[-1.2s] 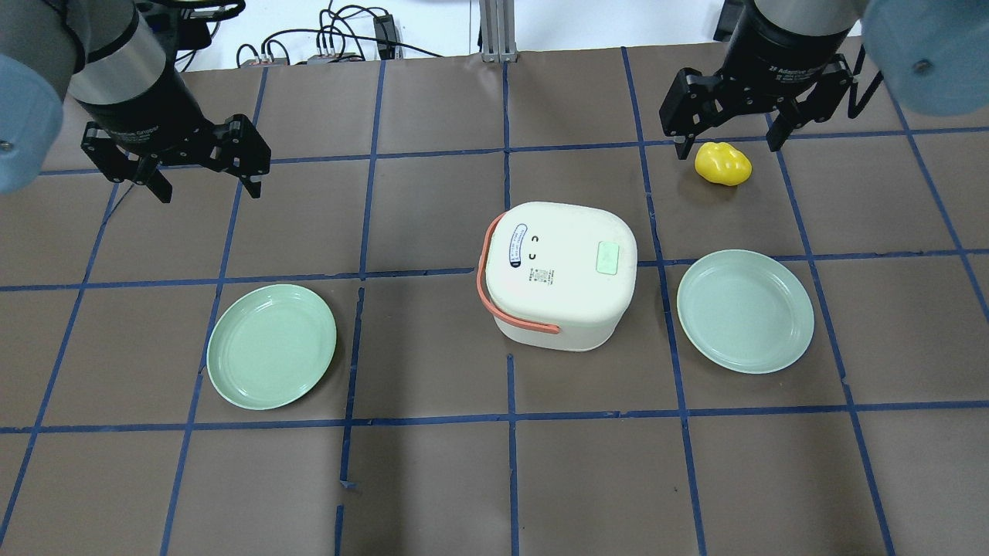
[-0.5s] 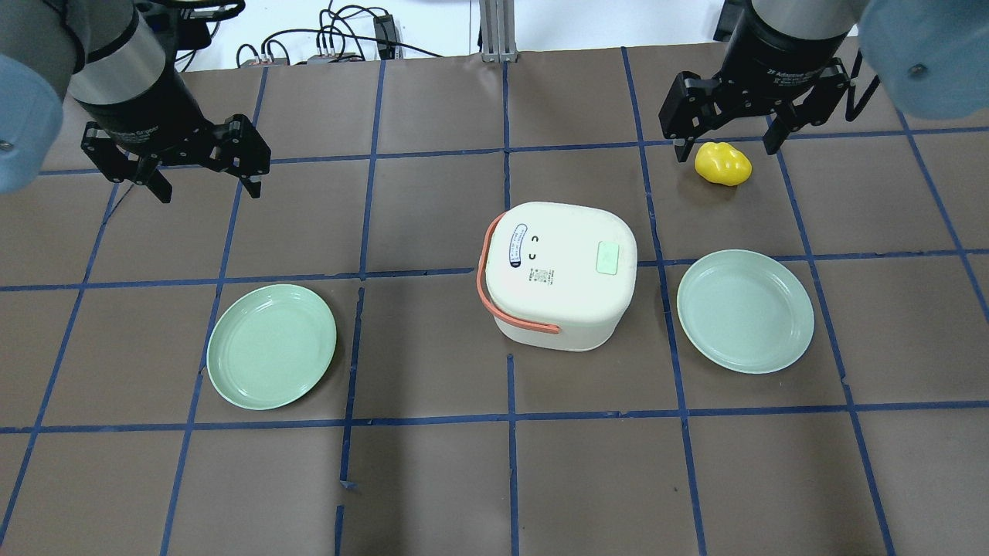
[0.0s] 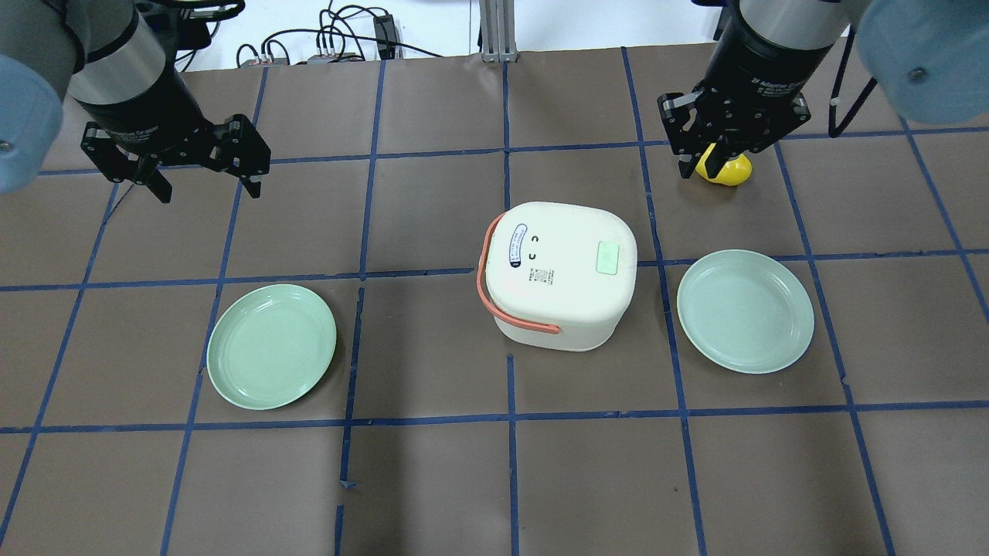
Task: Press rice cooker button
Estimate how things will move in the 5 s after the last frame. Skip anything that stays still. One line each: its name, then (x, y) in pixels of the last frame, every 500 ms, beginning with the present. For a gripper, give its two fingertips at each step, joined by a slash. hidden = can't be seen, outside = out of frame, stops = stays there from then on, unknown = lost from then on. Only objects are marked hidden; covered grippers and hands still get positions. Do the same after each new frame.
robot's right gripper: (680, 169)/(719, 168) (676, 184)/(681, 184) (647, 215)/(647, 215) (617, 224)/(617, 224) (610, 235)/(610, 236) (608, 249)/(608, 249) (607, 257)/(607, 257) stops

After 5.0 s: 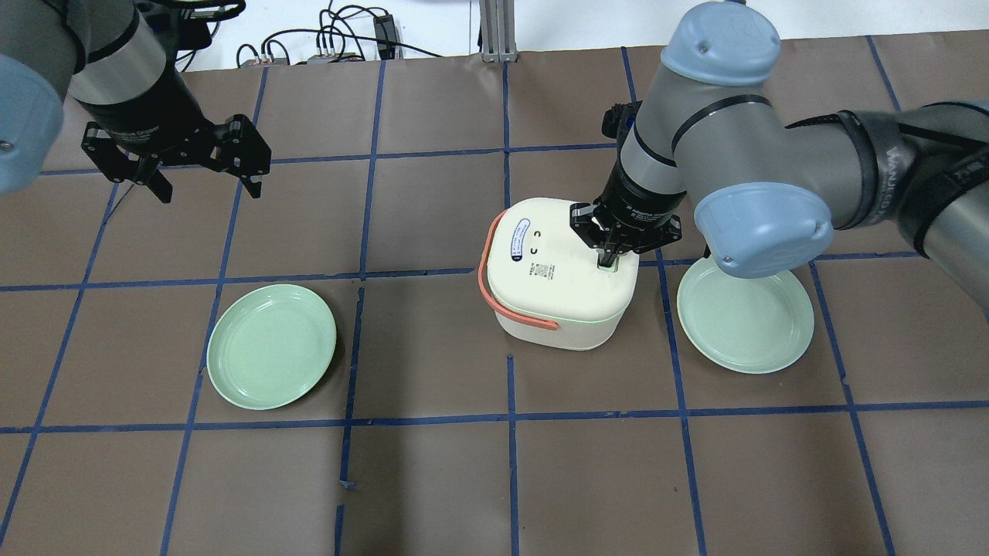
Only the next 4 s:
white rice cooker lid: (562, 259) (563, 259) (561, 247) (539, 226) (501, 212) stops
robot's right gripper: (606, 258)/(606, 258) (606, 260)/(606, 260) (595, 219)/(619, 223) (585, 150)/(657, 161) (649, 115)/(725, 120) (695, 118)/(783, 120) (684, 132)/(771, 130) (677, 140)/(763, 136) (678, 140)/(764, 136)

